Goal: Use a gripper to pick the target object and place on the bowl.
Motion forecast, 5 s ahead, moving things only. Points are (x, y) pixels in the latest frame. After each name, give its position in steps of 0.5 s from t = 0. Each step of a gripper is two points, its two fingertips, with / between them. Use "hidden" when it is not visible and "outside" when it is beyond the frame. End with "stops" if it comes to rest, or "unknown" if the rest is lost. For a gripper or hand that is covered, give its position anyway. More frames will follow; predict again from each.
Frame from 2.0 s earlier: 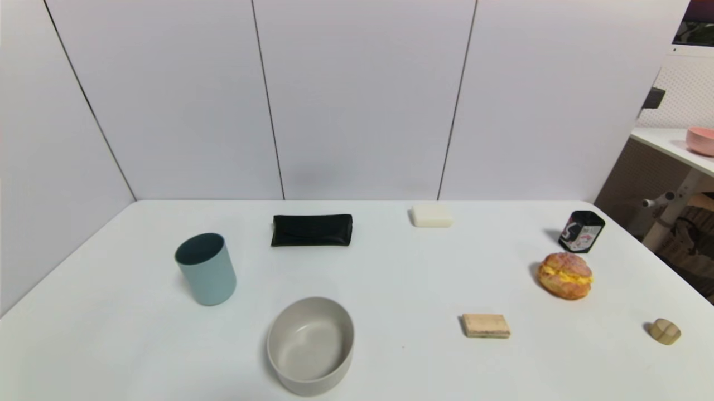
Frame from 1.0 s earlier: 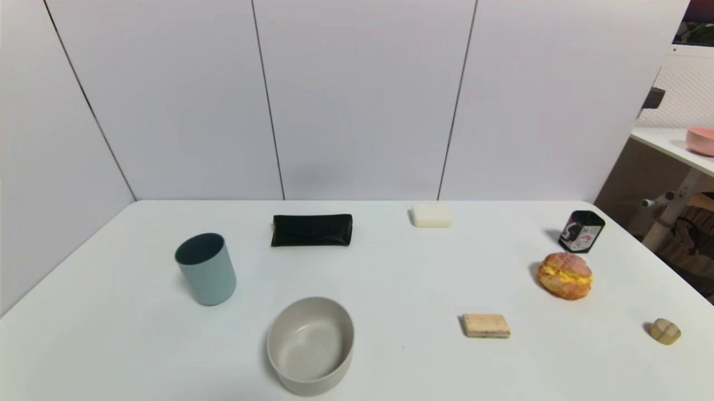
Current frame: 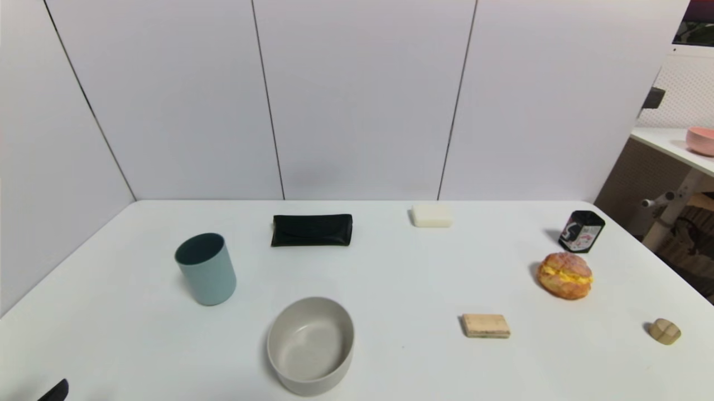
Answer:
robot's left gripper: outside/(68, 395) (90, 302)/(156, 324) (138, 309)/(194, 331) (158, 280)/(212, 298) (142, 202)/(202, 215) (127, 192)/(187, 199) (143, 216)/(198, 222) (146, 242)/(199, 249) (154, 256)/(205, 262) stops

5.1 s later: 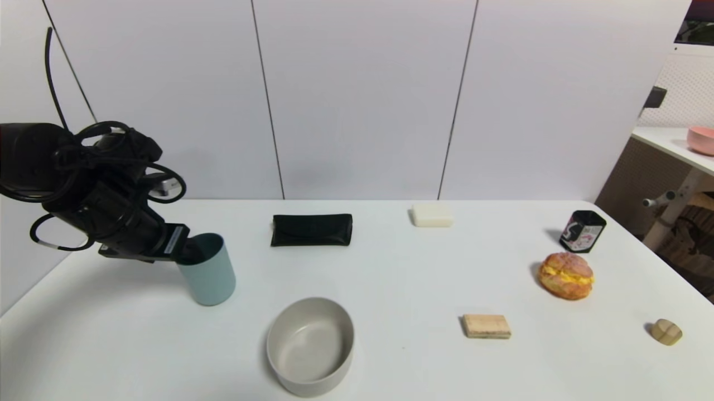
teal cup: (205, 268) (197, 258) (194, 254) (191, 225) (215, 217) (254, 234) (267, 265) (288, 286) (292, 304) (298, 316) (302, 324)
robot's left gripper: (160, 260)/(205, 265) (182, 262)/(184, 262) (181, 257)/(183, 257) (175, 222)/(177, 222) (191, 207)/(194, 207) (241, 233)/(243, 234) (254, 255)/(256, 256) (278, 274)/(280, 276) (283, 289)/(284, 291) (293, 300)/(294, 302) (294, 303)/(295, 306)

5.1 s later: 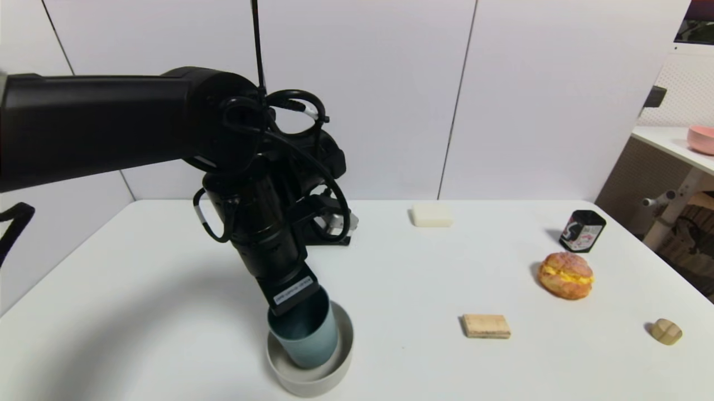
robot's left gripper: (296, 306)/(297, 308) (300, 310)/(301, 312) (301, 311)/(302, 314) (301, 312)/(302, 314) (298, 316)/(299, 318) (300, 314)/(301, 317) (301, 313)/(303, 315) (295, 299)/(309, 329) (272, 265)/(295, 316) (161, 211)/(190, 281) (48, 250)/(98, 311)

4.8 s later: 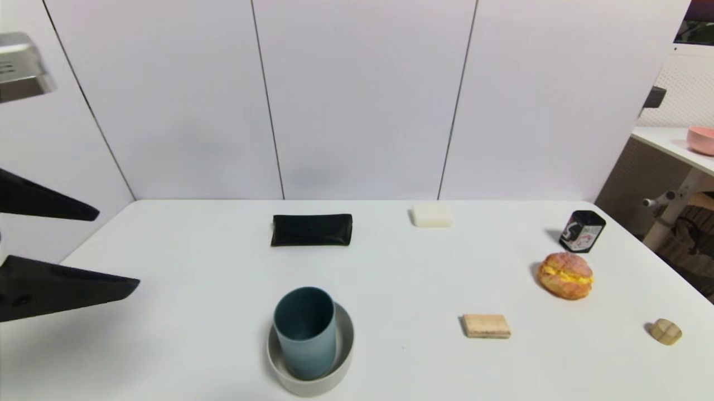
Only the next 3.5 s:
robot's left gripper: (83, 224)/(119, 296) outside/(63, 322) outside/(22, 359) outside outside outside outside outside

